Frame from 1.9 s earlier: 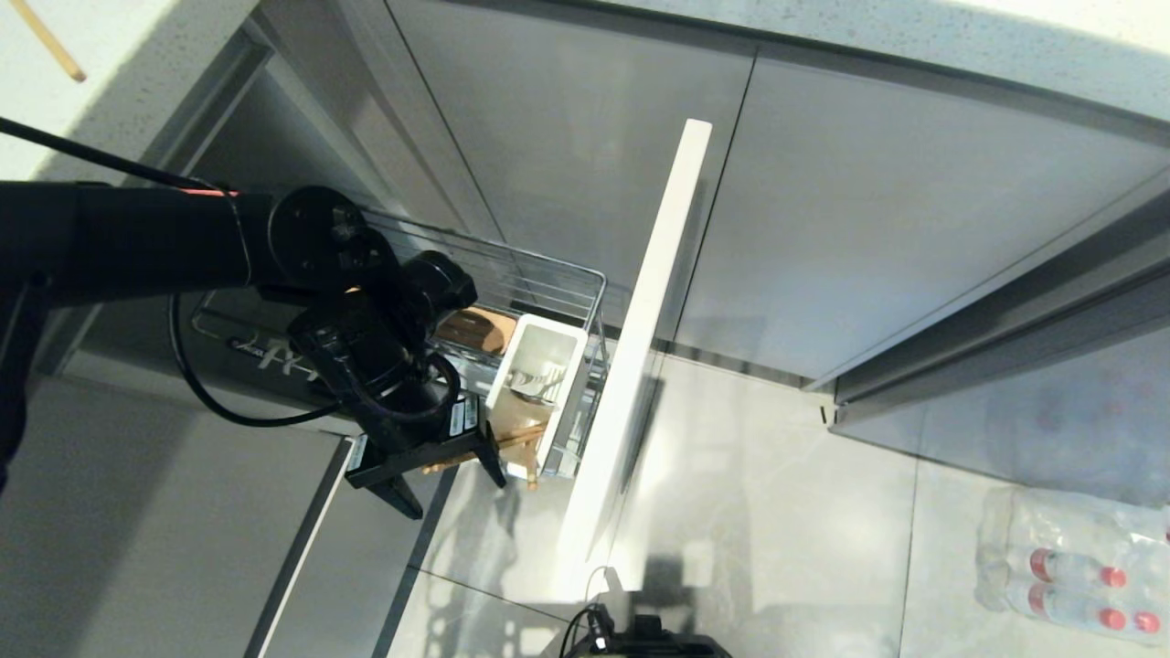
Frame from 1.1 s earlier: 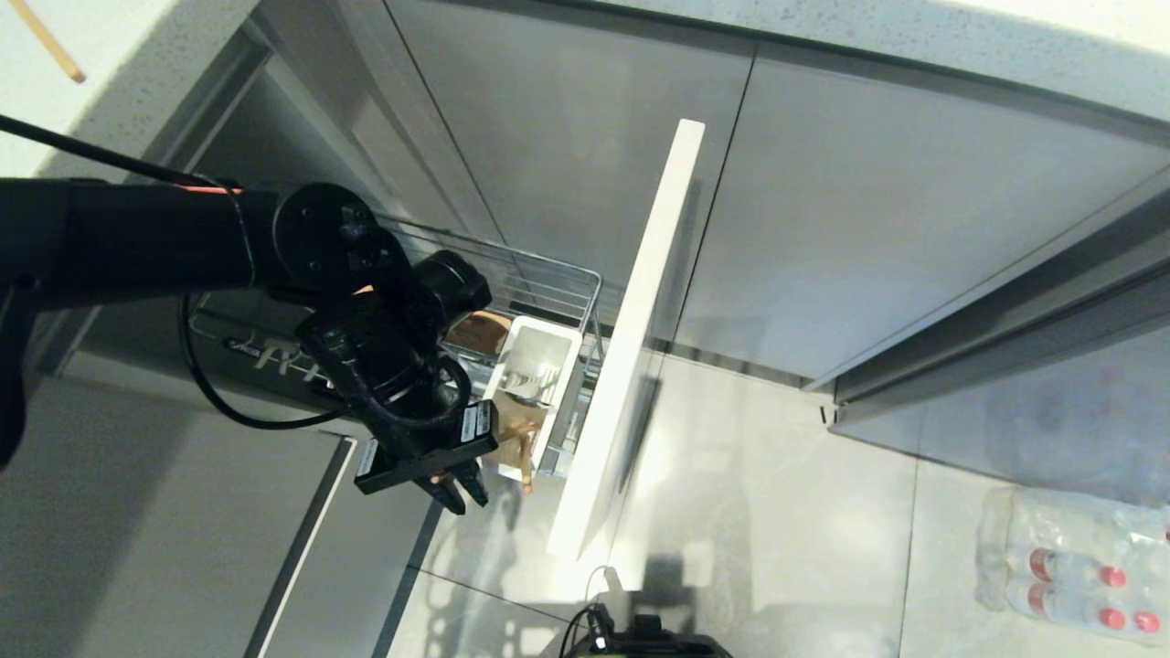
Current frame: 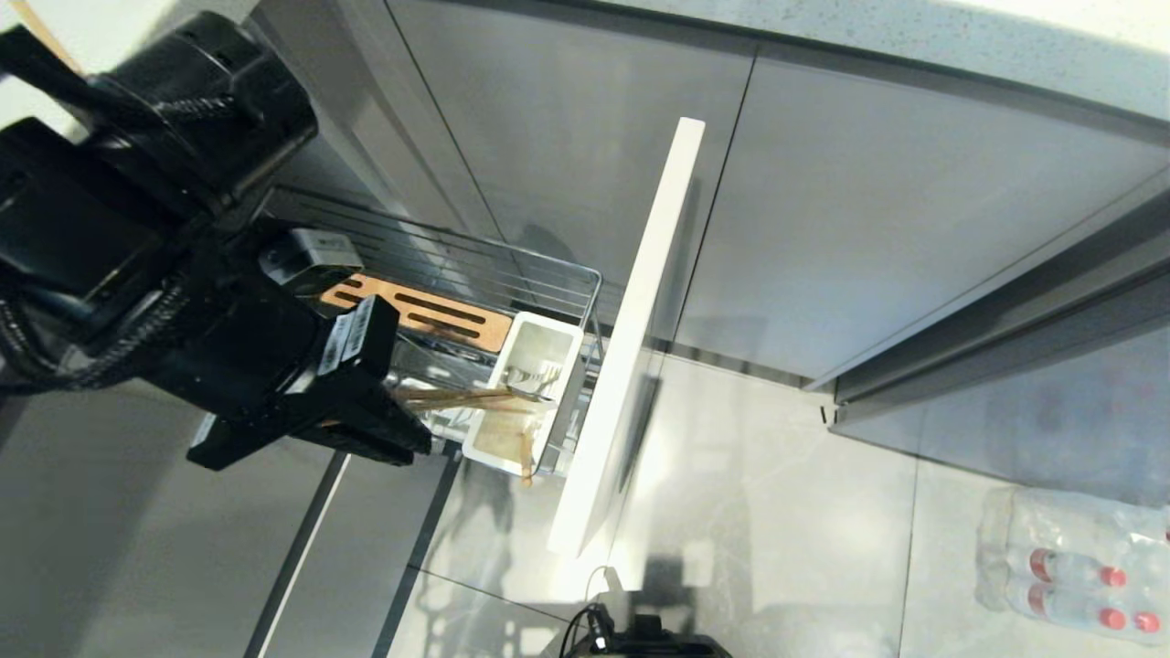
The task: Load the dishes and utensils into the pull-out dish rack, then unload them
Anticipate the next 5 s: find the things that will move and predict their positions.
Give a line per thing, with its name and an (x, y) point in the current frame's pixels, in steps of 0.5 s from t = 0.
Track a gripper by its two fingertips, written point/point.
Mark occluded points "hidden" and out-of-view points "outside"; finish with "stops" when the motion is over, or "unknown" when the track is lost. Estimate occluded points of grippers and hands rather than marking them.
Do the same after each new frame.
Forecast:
wooden chopstick: (420, 406) (371, 379) (313, 340) (224, 208) hidden hidden hidden hidden hidden hidden (0, 133)
wooden chopstick: (439, 395) (514, 272) (515, 292) stops
robot's left gripper: (414, 449)/(424, 444) (376, 431)/(386, 425) (337, 407)/(347, 400) (188, 289)/(195, 279) outside outside outside outside outside outside/(8, 85) outside

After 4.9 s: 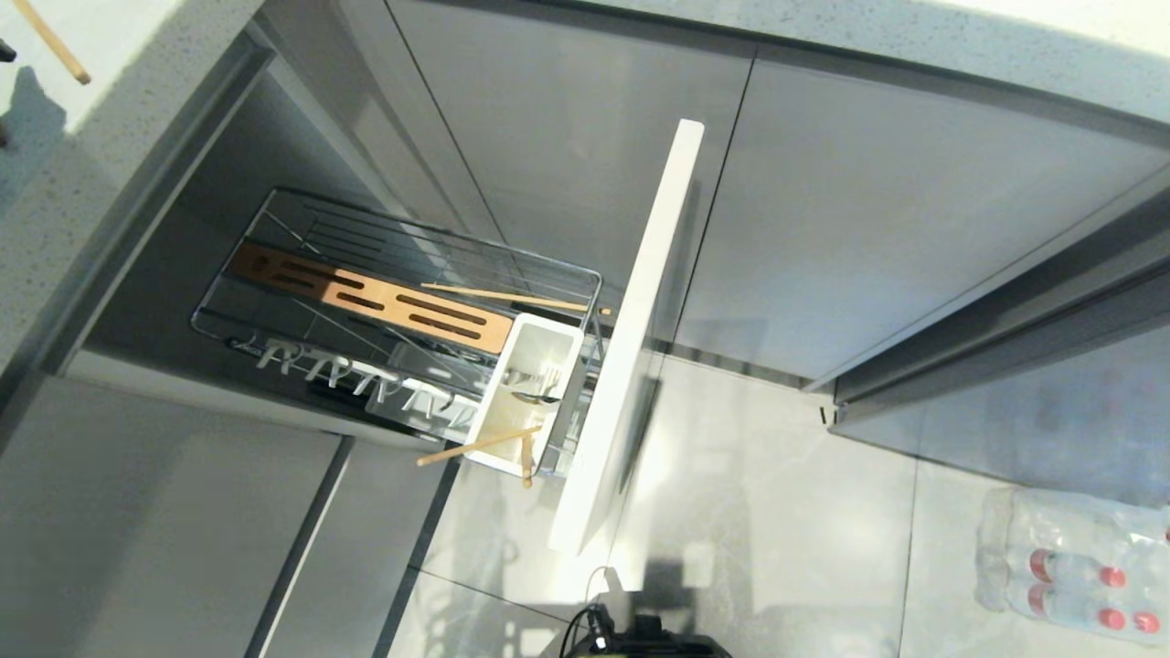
pull-out dish rack drawer: (457, 336) (457, 336) (457, 336) (457, 336) (457, 336) (457, 336) (457, 336) (457, 336) (453, 335) (424, 324) (395, 314)
robot's left gripper: outside/(5, 59) outside outside outside (253, 5)/outside (610, 197)/(612, 194) (702, 328)/(705, 327) (701, 343)/(704, 342) (682, 336)/(685, 336) (630, 302)/(632, 302) (570, 269)/(573, 269)

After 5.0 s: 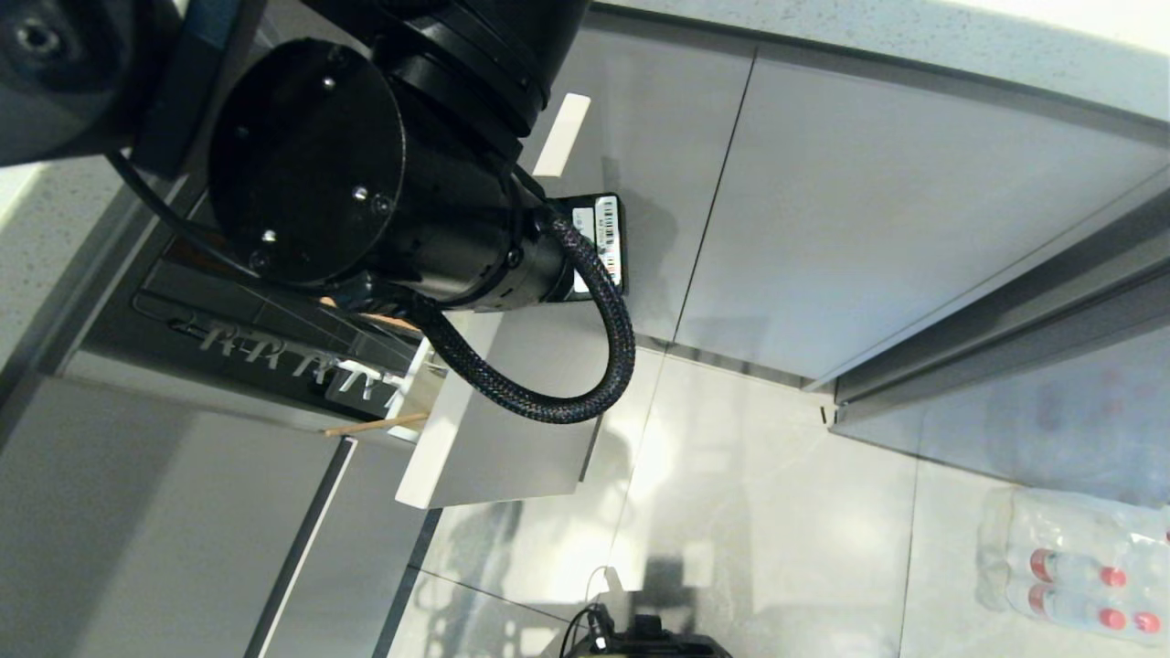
pull-out dish rack drawer: (395, 314) (373, 306) (351, 298) (329, 288) (303, 276) (291, 269) (284, 264) stops
robot's left gripper: (570, 269)/(573, 269) (516, 234)/(519, 234) (461, 220)/(464, 220) (398, 201)/(401, 201) (305, 173)/(308, 173) (294, 159)/(297, 159) (322, 131)/(326, 130) outside outside outside outside

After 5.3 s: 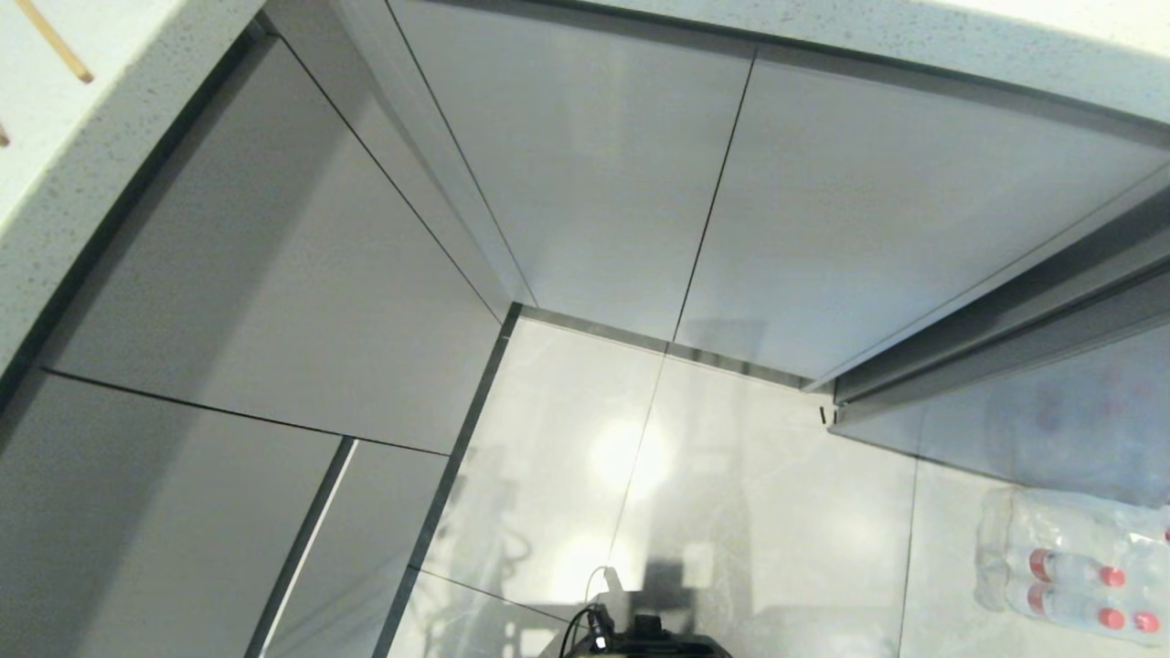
wooden chopstick: (0, 133) (0, 133) (26, 139) (92, 152) (158, 165) (215, 191) (265, 227) (315, 263) (346, 293) (369, 320) (380, 334)
pull-out dish rack drawer: (283, 263) (283, 263) (296, 275) (329, 303) (362, 332) (389, 360) (412, 389) (435, 417) (448, 448) (458, 477) (463, 493)

